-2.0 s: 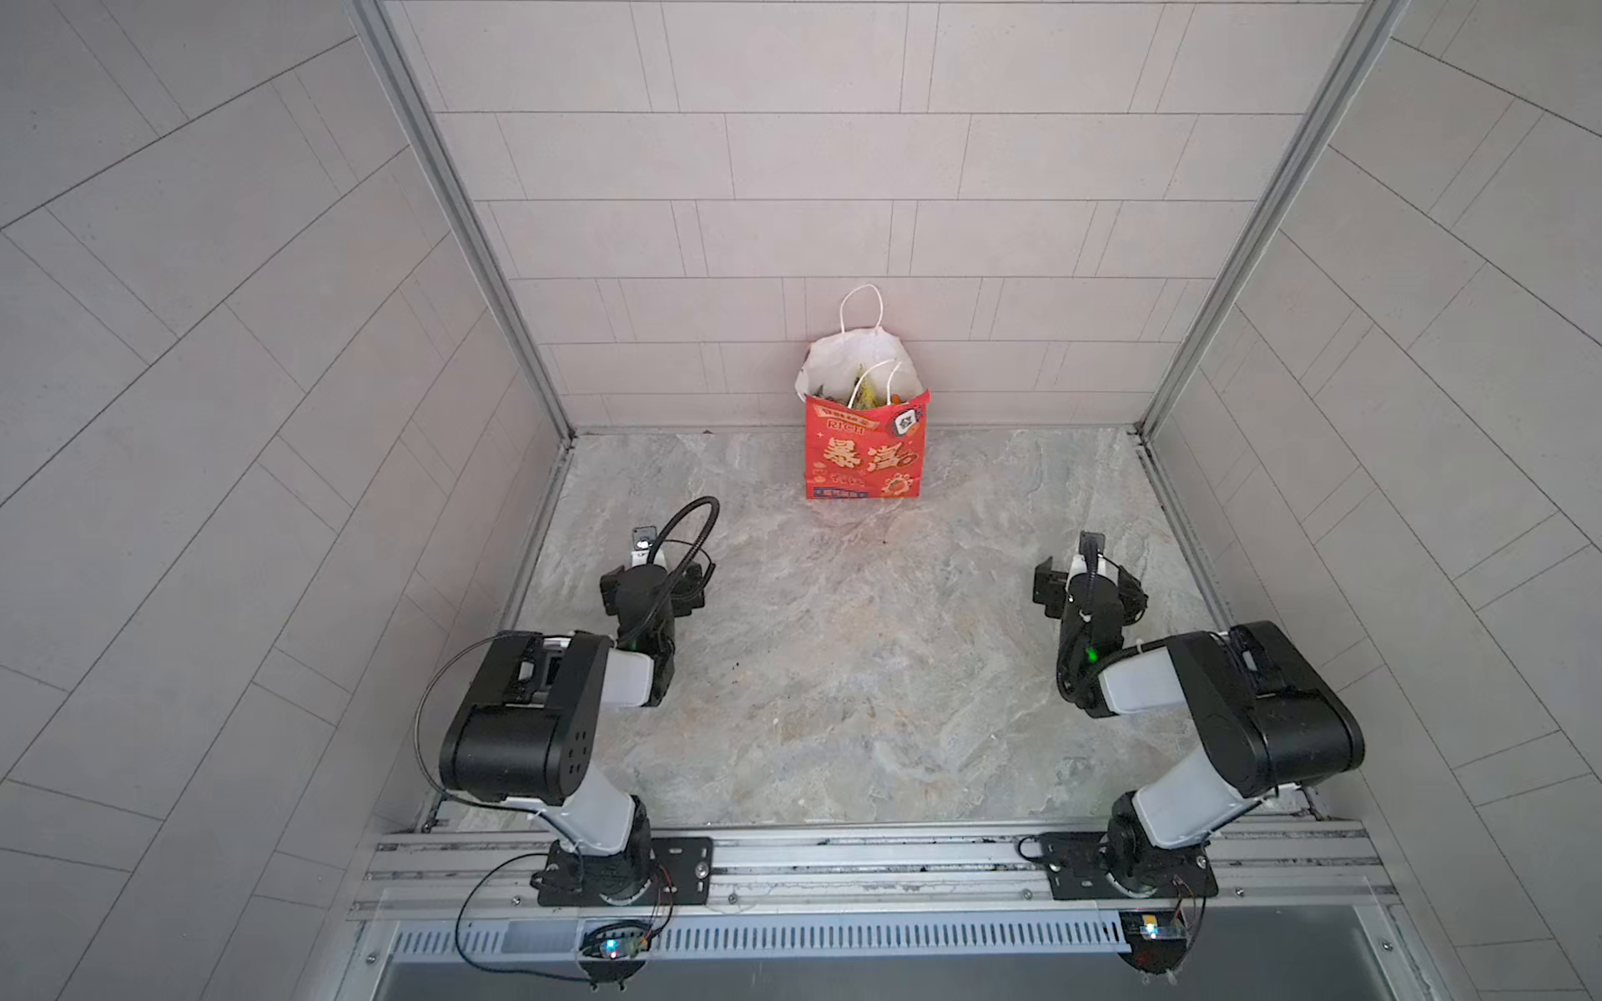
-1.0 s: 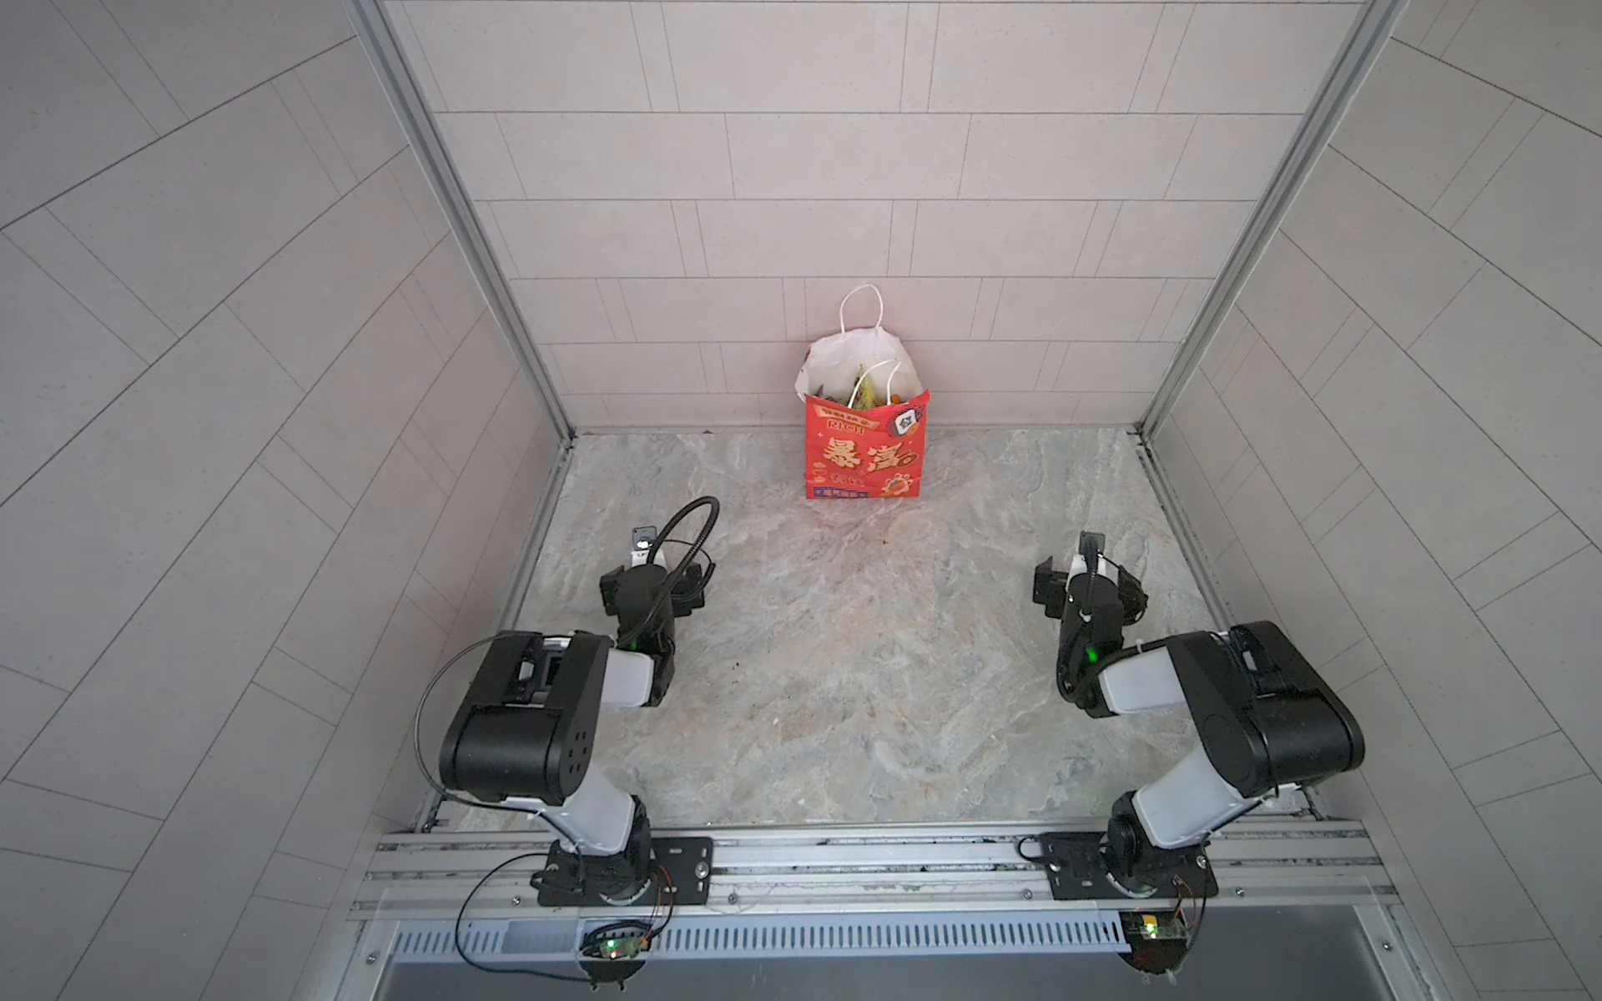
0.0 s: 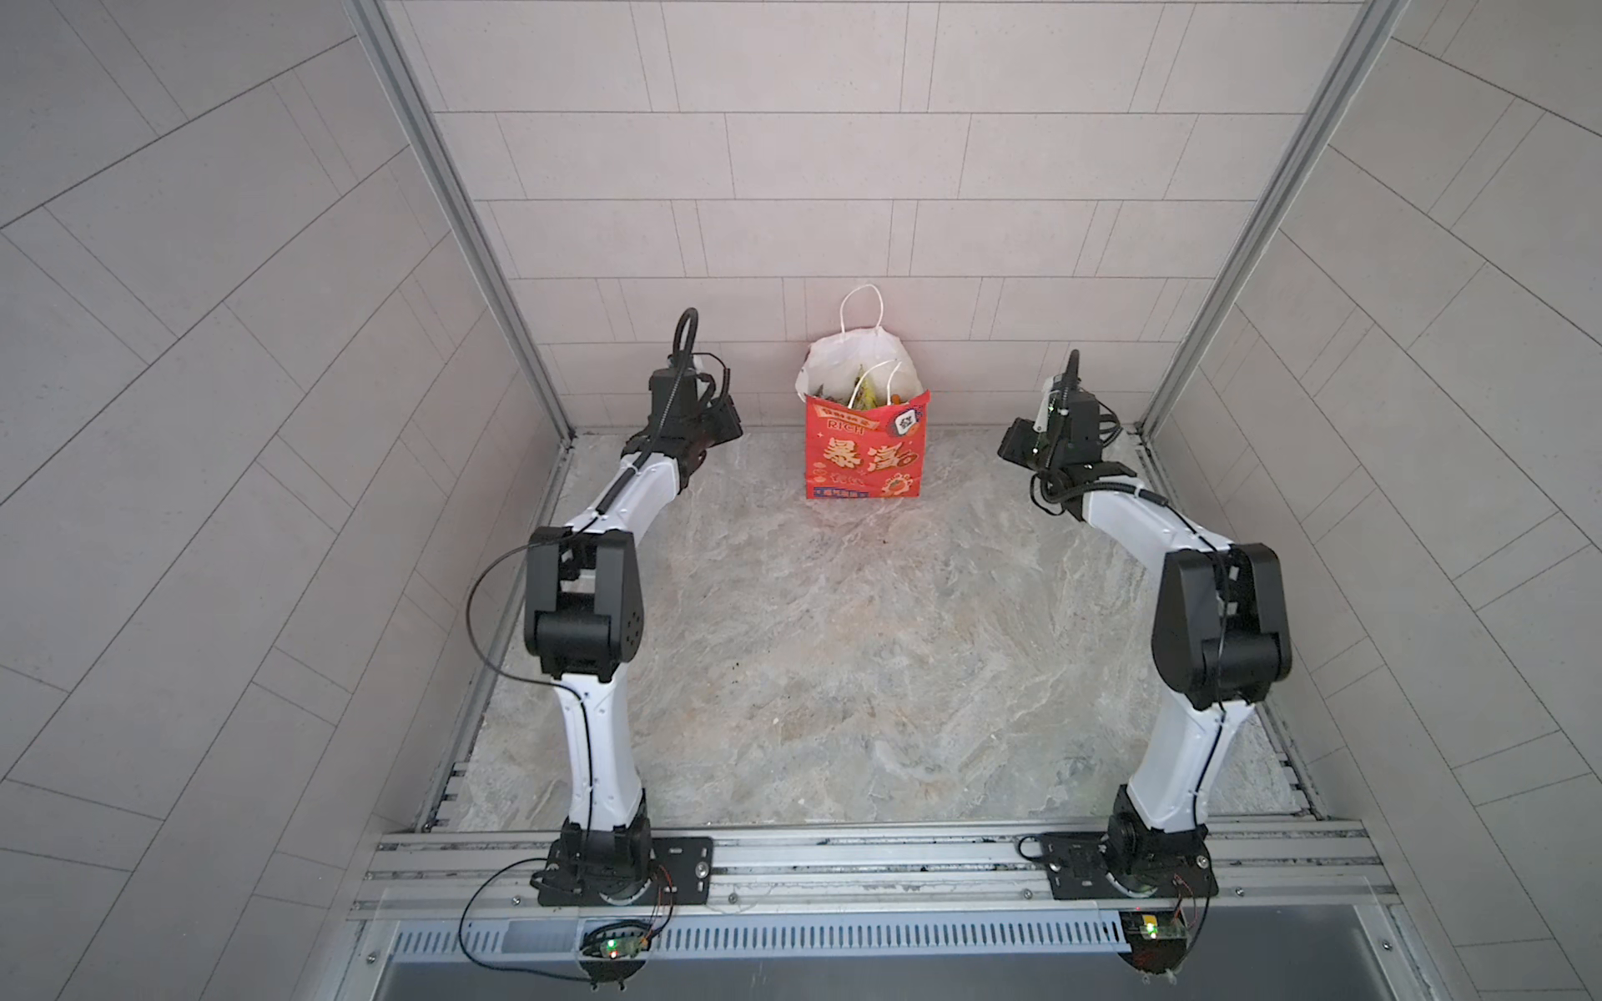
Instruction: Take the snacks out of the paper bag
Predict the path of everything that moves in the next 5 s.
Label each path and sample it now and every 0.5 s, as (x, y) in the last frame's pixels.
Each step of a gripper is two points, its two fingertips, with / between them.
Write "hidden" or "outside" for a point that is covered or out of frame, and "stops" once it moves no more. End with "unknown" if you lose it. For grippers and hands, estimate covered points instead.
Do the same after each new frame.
red paper bag: (864, 418) (864, 418) (864, 418) (859, 420) (862, 453) (866, 493) (864, 506) stops
yellow snack packet: (866, 395) (866, 395) (866, 395) (862, 397) (863, 431) (866, 473) (864, 490) stops
left gripper: (718, 420)/(738, 420) (764, 415)/(771, 428) (796, 433)/(801, 445) (800, 439)/(803, 452) (801, 470)/(804, 483) (801, 508)/(804, 521) (797, 537)/(799, 550) (764, 509)/(772, 531) (782, 482)/(797, 487) (821, 460)/(844, 438) (812, 469)/(835, 449)
right gripper: (1004, 445)/(1019, 423) (944, 433)/(954, 413) (926, 440)/(929, 420) (920, 453)/(922, 435) (927, 485)/(930, 468) (939, 523)/(941, 506) (934, 554)/(937, 537) (939, 547)/(940, 532) (953, 557)/(950, 539) (969, 576)/(961, 553) (967, 587)/(959, 565)

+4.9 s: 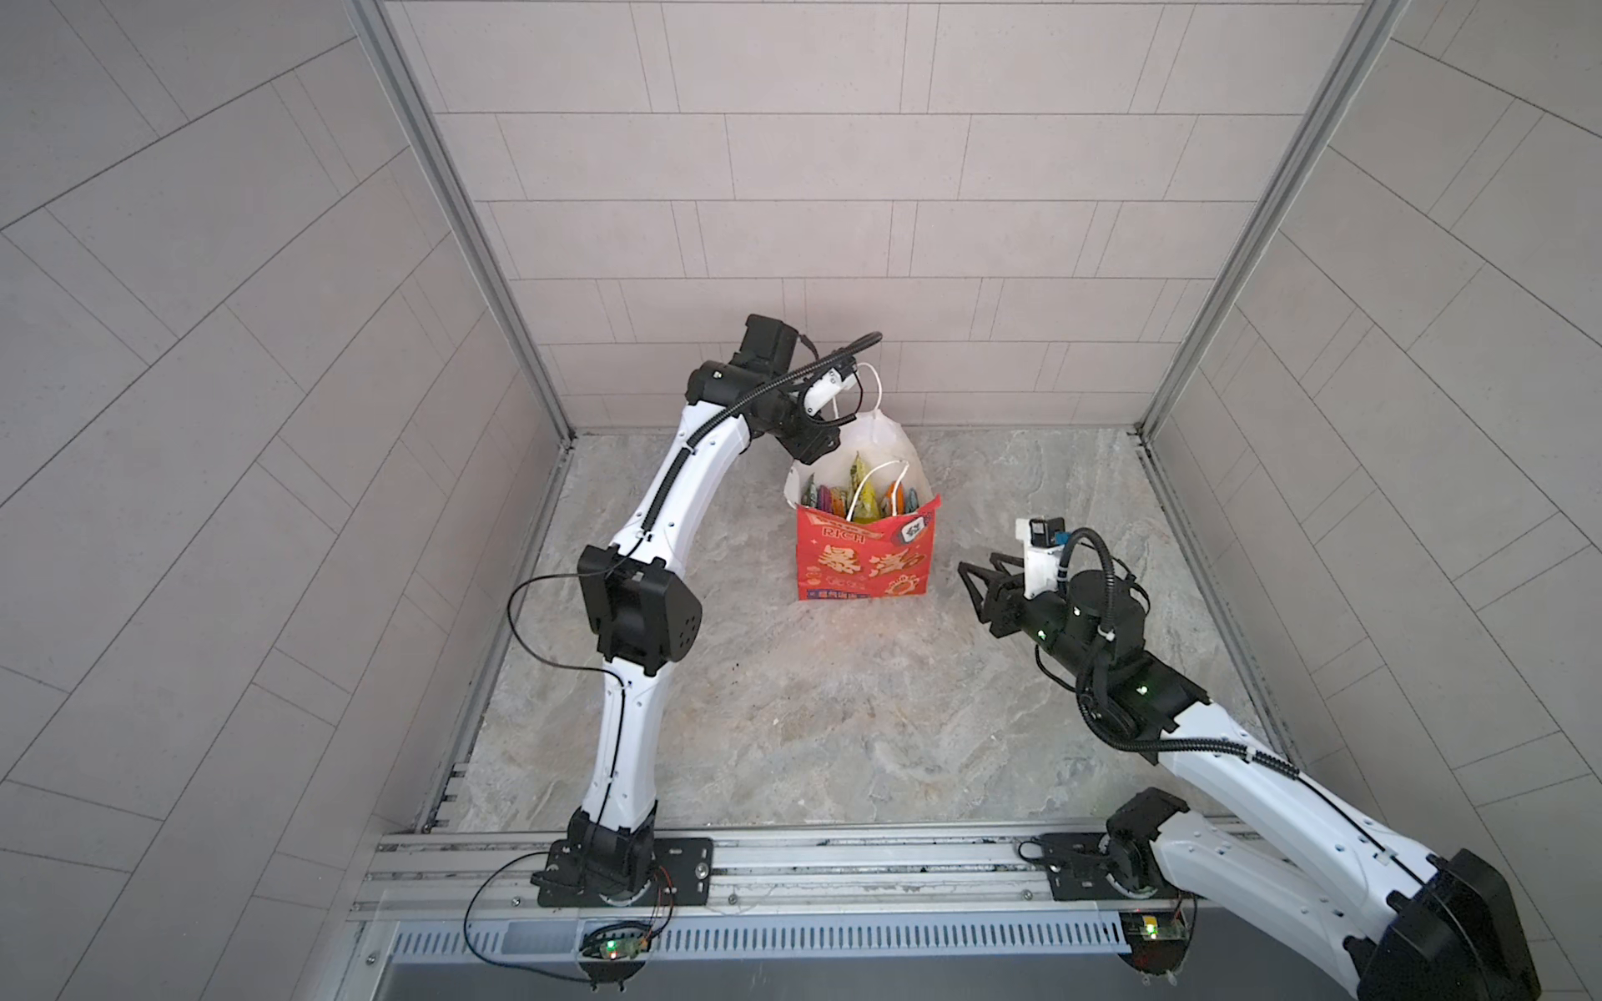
red paper bag: (861, 508) (861, 508) (863, 514) (866, 533) (869, 556) (869, 579) stops
yellow snack packet: (864, 493) (864, 493) (870, 514) (877, 536) (881, 557) (881, 571) stops
orange and pink Fox's candy packet: (841, 508) (841, 508) (843, 527) (848, 548) (851, 568) (851, 576) stops
left gripper: (813, 468)/(838, 445) (806, 473)/(821, 463) (800, 485)/(811, 480) (798, 526)/(807, 521) (798, 564)/(806, 559) (799, 577)/(806, 572) stops
right gripper: (969, 586)/(961, 563) (959, 593)/(951, 571) (940, 620)/(932, 600) (951, 634)/(944, 615) (965, 613)/(961, 591) (912, 557)/(918, 538) (885, 582)/(903, 570) (875, 576)/(895, 568) stops

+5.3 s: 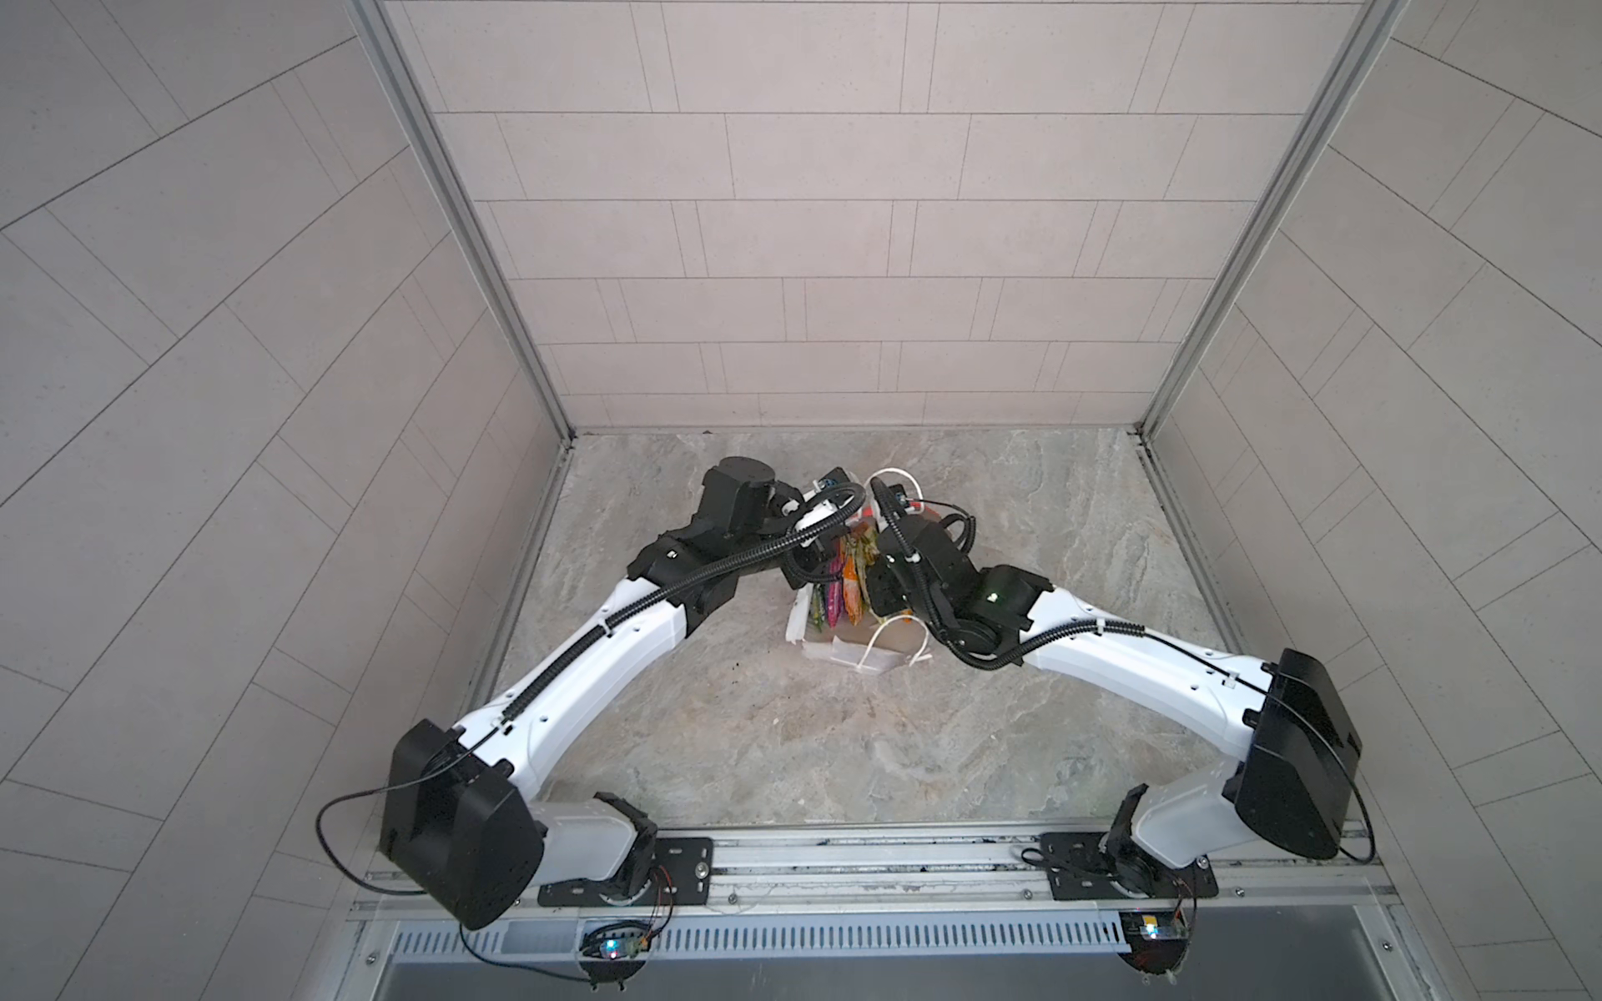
yellow snack packet: (879, 576) (888, 572) (909, 571) (970, 549) (1060, 489) (1107, 499) (1101, 524) (1093, 537) stops
right gripper: (874, 576)/(884, 571) (891, 568)/(898, 561) (916, 560)/(921, 552) (994, 538)/(997, 531) (1083, 485)/(1088, 477) (1117, 507)/(1126, 497) (1112, 536)/(1122, 528) (1111, 547)/(1121, 539) (1114, 553)/(1124, 543) (1098, 550)/(1109, 539) (1084, 556)/(1096, 548)

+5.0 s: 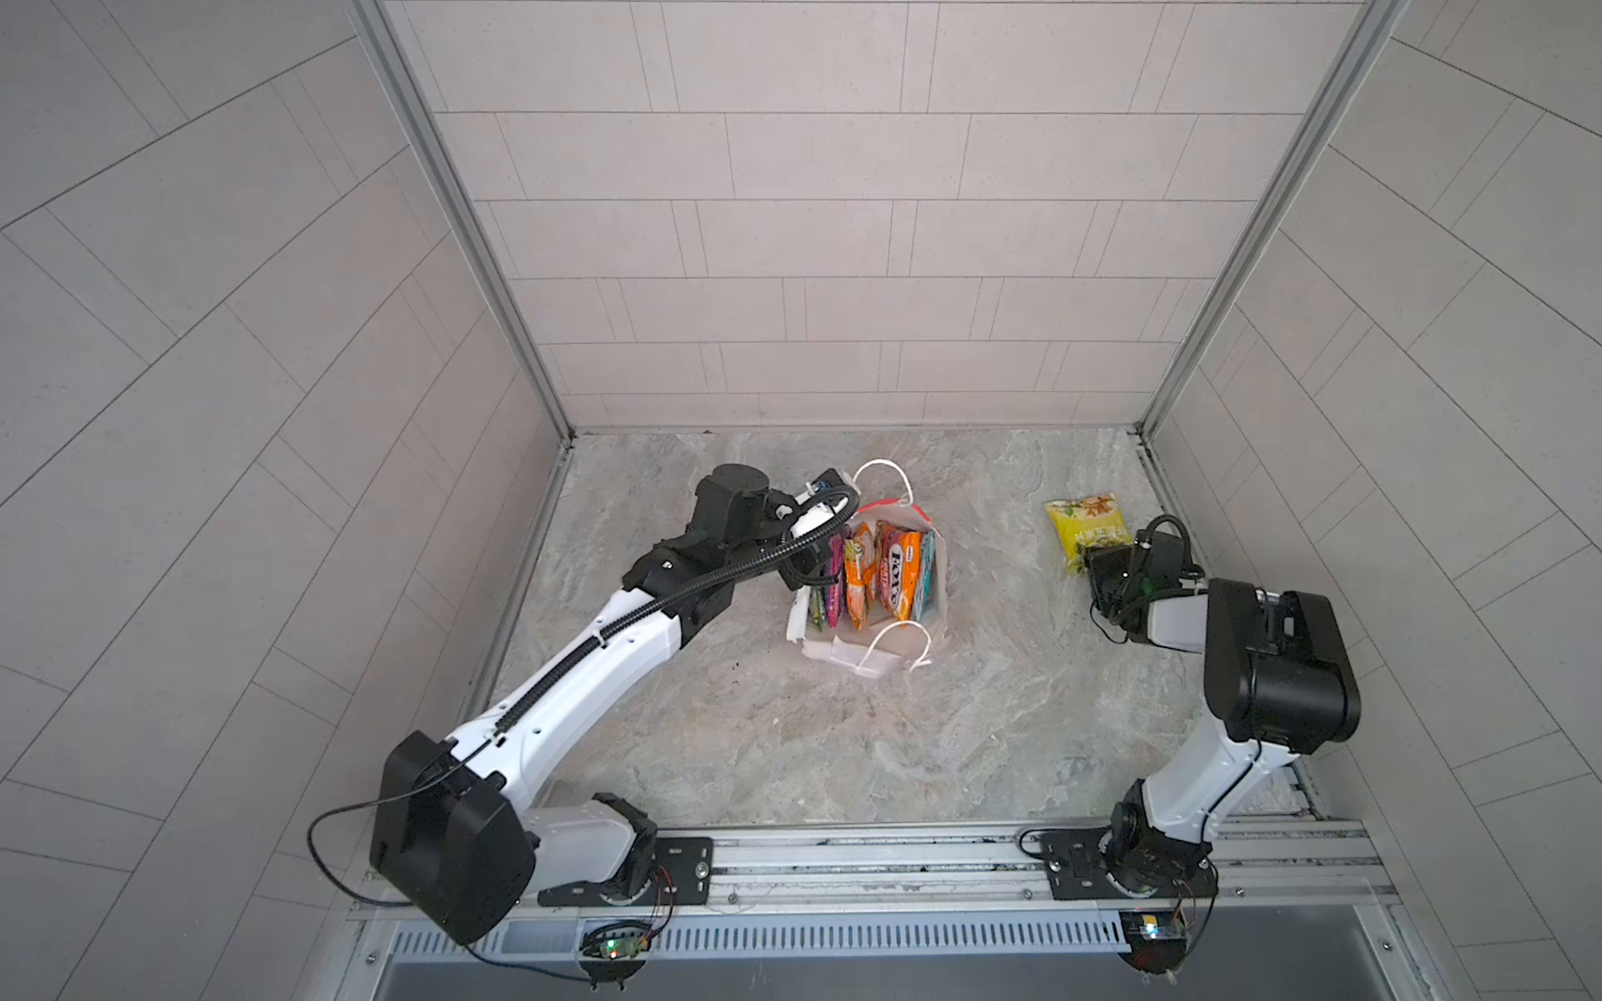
orange and pink Fox's candy packet: (856, 581) (856, 581) (856, 581) (856, 581) (856, 581) (856, 581) (856, 581) (857, 580) (862, 574) (875, 566) (895, 561)
right gripper: (1084, 556)/(1096, 548) (1095, 537)/(1106, 520) (1040, 541)/(1050, 520) (910, 574)/(922, 557) (874, 586)/(894, 572) (861, 588)/(881, 577) (849, 591)/(869, 583) (846, 590)/(863, 583) (856, 583)/(866, 578) (871, 567)/(879, 562) (892, 555)/(898, 550)

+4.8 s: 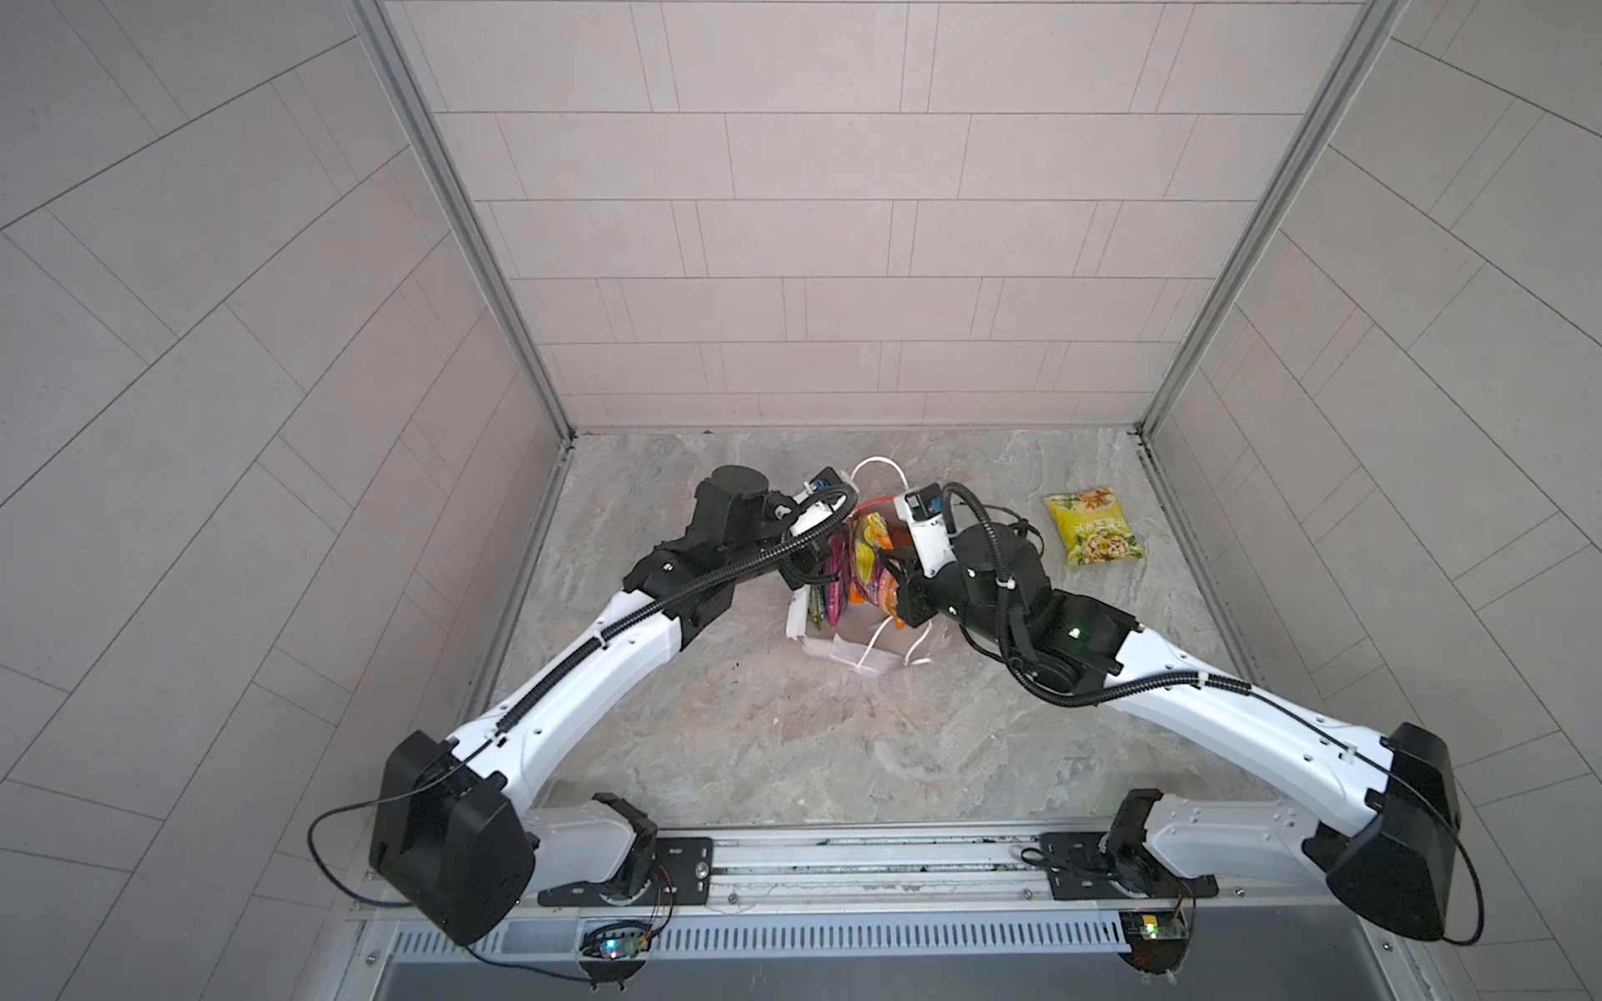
orange and pink Fox's candy packet: (884, 563) (911, 558) (974, 519) (1052, 486) (1075, 561) (1048, 554) (1025, 539) (1031, 553) stops
right gripper: (879, 558)/(886, 553) (911, 551)/(916, 546) (994, 508)/(999, 502) (1073, 481)/(1079, 473) (1069, 549)/(1079, 541) (1048, 544)/(1058, 539) (1035, 543)/(1045, 538) (1039, 561)/(1049, 556) (1036, 561)/(1049, 553) (1029, 556)/(1051, 538) (1015, 553)/(1026, 522)

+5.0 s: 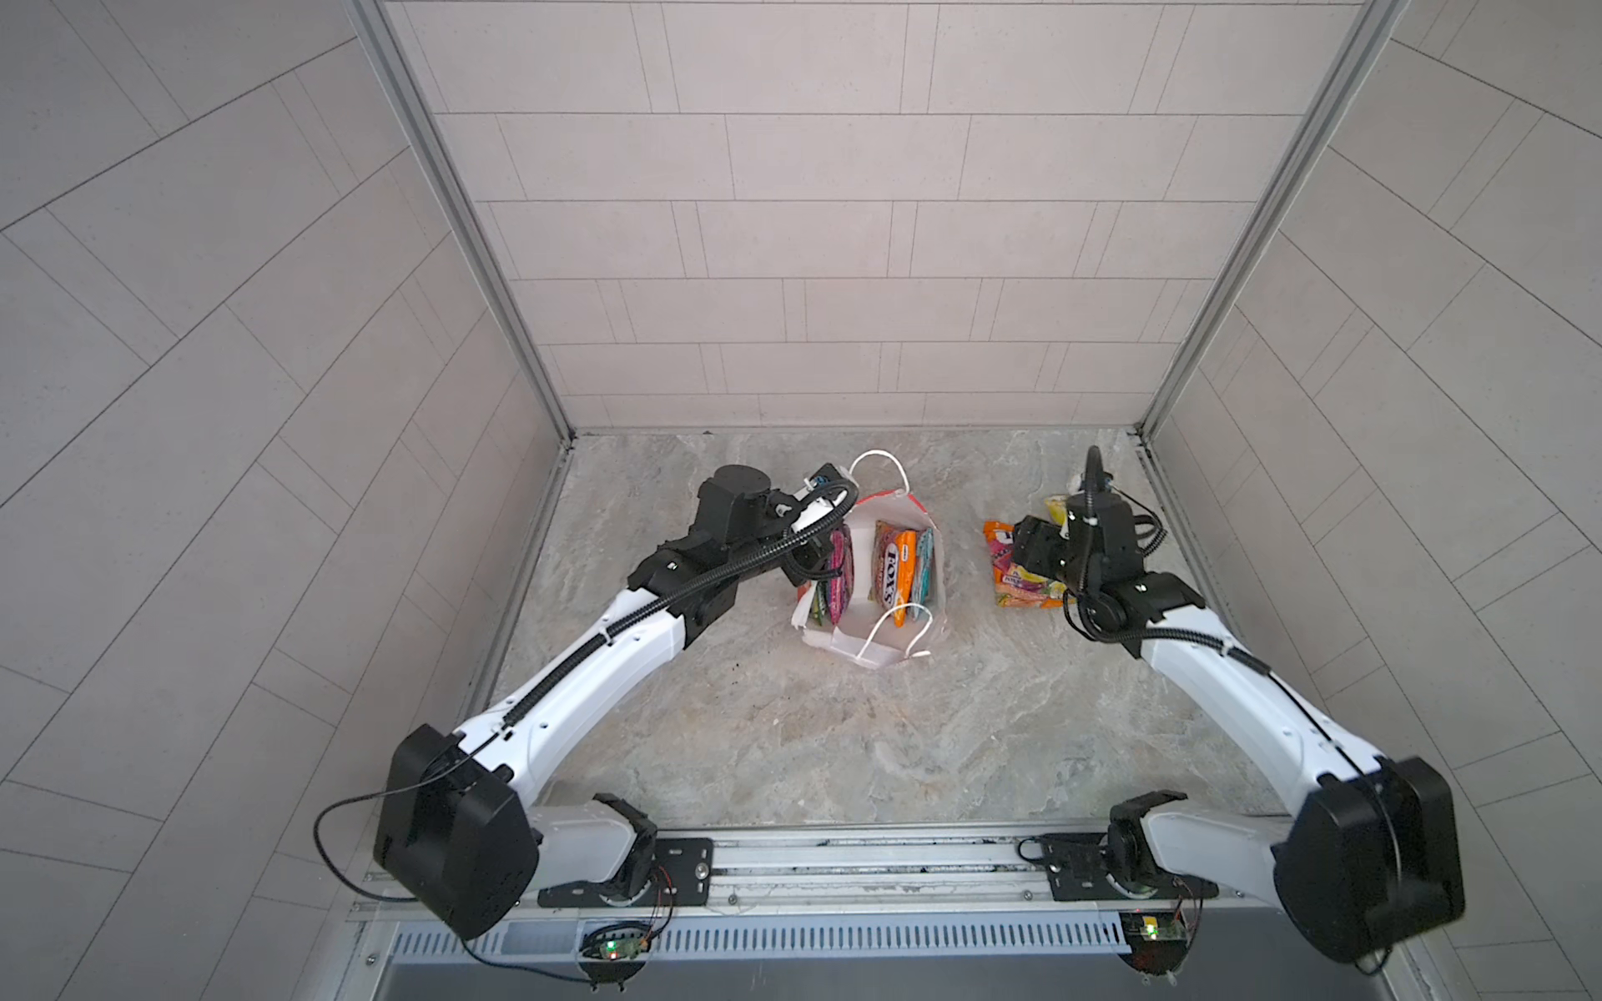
right gripper: (1014, 553)/(1024, 521) (996, 597)/(1000, 567) (987, 586)/(989, 553) (986, 572)/(989, 539) (994, 552)/(997, 520) (1005, 522)/(1010, 492) (933, 555)/(942, 536) (859, 584)/(881, 574) (843, 605)/(863, 596) (838, 603)/(860, 595) (824, 596)/(849, 588)

